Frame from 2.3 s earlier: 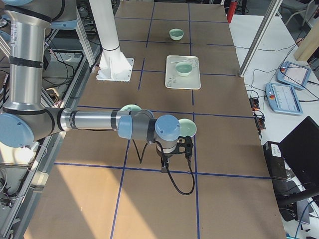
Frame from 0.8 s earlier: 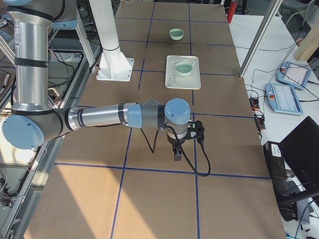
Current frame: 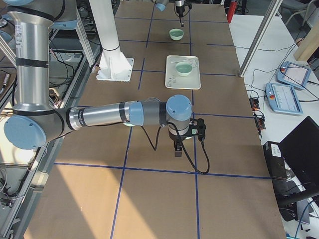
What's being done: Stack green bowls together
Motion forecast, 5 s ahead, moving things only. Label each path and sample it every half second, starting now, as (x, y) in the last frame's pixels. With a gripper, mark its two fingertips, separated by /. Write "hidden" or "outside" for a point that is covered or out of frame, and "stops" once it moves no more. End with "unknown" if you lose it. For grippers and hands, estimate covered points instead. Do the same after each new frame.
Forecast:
green bowl: (176, 34) (176, 34) (176, 34) (176, 34) (178, 32) (189, 28) (194, 31) (191, 37) (188, 44) (186, 52) (184, 59)
robot's left gripper: (181, 22)/(182, 26) (176, 29)/(177, 33) (174, 31)/(175, 34) (174, 32)/(174, 33) (176, 29)/(176, 29) (186, 26)/(186, 26) (188, 29)/(189, 29) (185, 36)/(185, 36) (182, 45)/(182, 45) (180, 52)/(180, 52) (179, 57)/(179, 57)
robot's right gripper: (178, 135)/(178, 153) (178, 135)/(178, 153) (178, 135)/(178, 152) (178, 135)/(178, 152) (180, 128)/(181, 145) (188, 119)/(189, 134) (188, 130)/(189, 144) (182, 132)/(183, 146) (181, 137)/(181, 144) (183, 136)/(183, 136) (188, 130)/(188, 130)

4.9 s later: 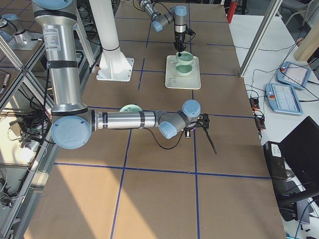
green bowl: (184, 58) (184, 62) (184, 66) stops
robot's left gripper: (179, 56)/(179, 57) (180, 59)/(181, 59) (181, 57)/(185, 59) (182, 49)/(188, 52) (186, 33)/(190, 39) (191, 20)/(192, 26) (193, 13)/(194, 19) (193, 5)/(192, 11) (193, 1)/(192, 7) stops
robot's right gripper: (187, 130)/(187, 131) (189, 128)/(189, 129) (189, 126)/(189, 127) (194, 114)/(194, 115) (193, 88)/(193, 89) (186, 71)/(186, 72) (183, 65)/(183, 66) (184, 66)/(184, 67) (185, 67)/(185, 67) (184, 65)/(184, 71) (190, 63)/(189, 73)

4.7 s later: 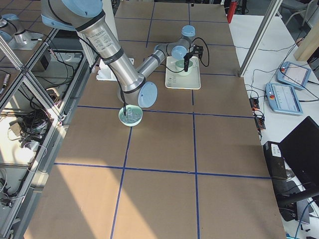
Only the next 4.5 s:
robot's left gripper: outside/(192, 6) outside/(189, 5) outside outside/(178, 0) stops
robot's right gripper: (187, 62)/(186, 71) (190, 69)/(191, 79) (188, 93)/(192, 105) (181, 126)/(186, 140) (175, 151)/(179, 168) (172, 154)/(175, 172) stops

